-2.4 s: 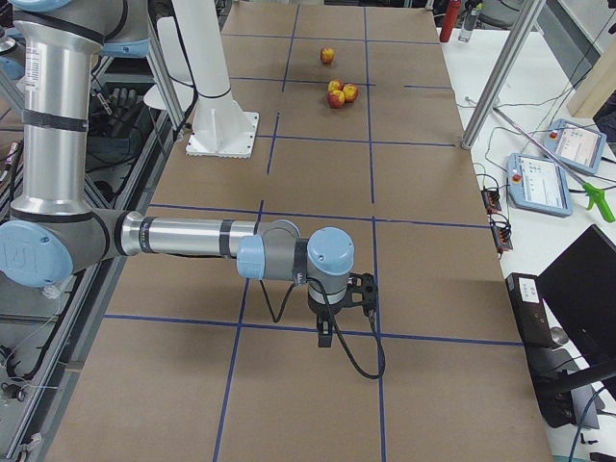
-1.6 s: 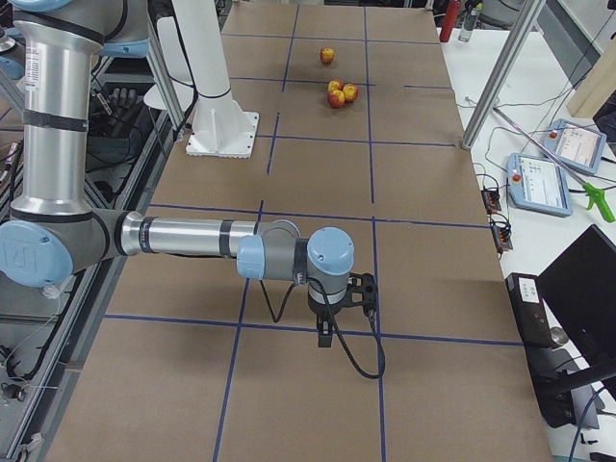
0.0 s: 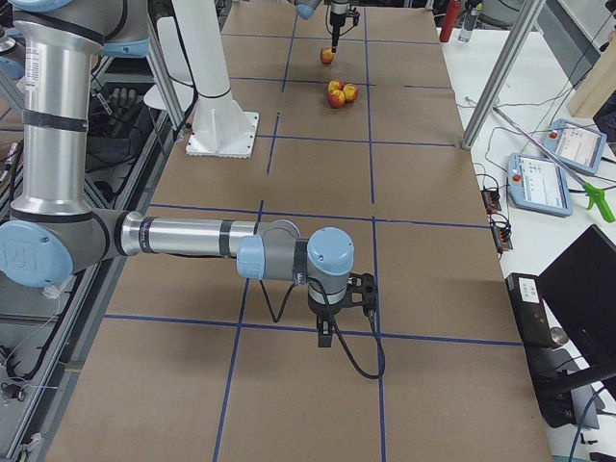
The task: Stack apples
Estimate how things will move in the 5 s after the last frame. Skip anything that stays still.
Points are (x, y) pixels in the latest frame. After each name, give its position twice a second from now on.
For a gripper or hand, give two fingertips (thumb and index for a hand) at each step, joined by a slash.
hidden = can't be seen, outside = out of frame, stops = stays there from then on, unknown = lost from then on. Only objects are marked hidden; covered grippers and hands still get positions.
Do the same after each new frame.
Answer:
red-yellow apple: (327, 56) (327, 56) (327, 56) (329, 57) (336, 62) (344, 67) (345, 72) (342, 78) stops
robot's left gripper: (336, 49)/(334, 57) (333, 52)/(332, 60) (330, 55)/(328, 64) (328, 59)/(326, 66) (333, 63)/(332, 68) (348, 70)/(348, 75) (345, 79)/(345, 85) (343, 81)/(343, 88) stops

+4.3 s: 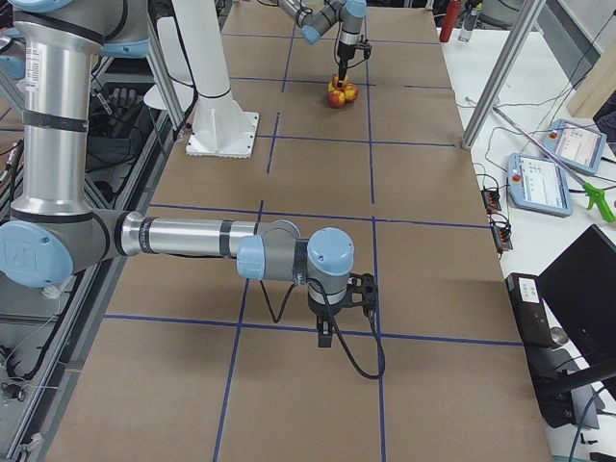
robot's left gripper: (340, 84)/(340, 91) (340, 84)/(339, 91) (342, 84)/(341, 91) (344, 84)/(343, 91) (344, 84)/(343, 91) (343, 84)/(342, 91) (340, 86)/(340, 93) (340, 82)/(339, 92) (348, 60)/(348, 69) (354, 31)/(353, 40) outside/(357, 7)

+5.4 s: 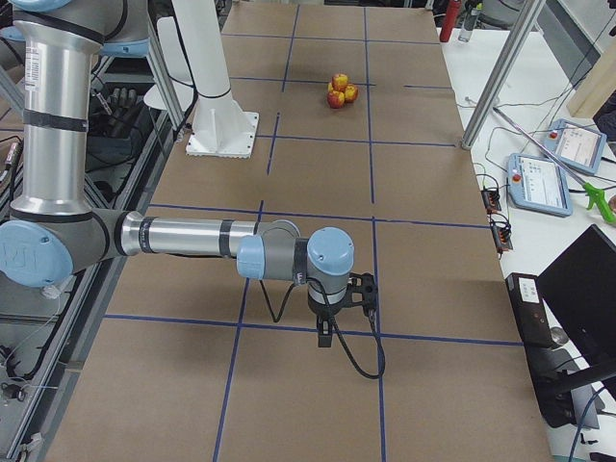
human hand: (612, 200)/(608, 206) (612, 200)/(608, 206) (612, 200)/(608, 206) (612, 200)/(608, 206) (612, 200)/(609, 206) (612, 198)/(609, 204) (608, 196)/(600, 204) (604, 193)/(589, 204) stops

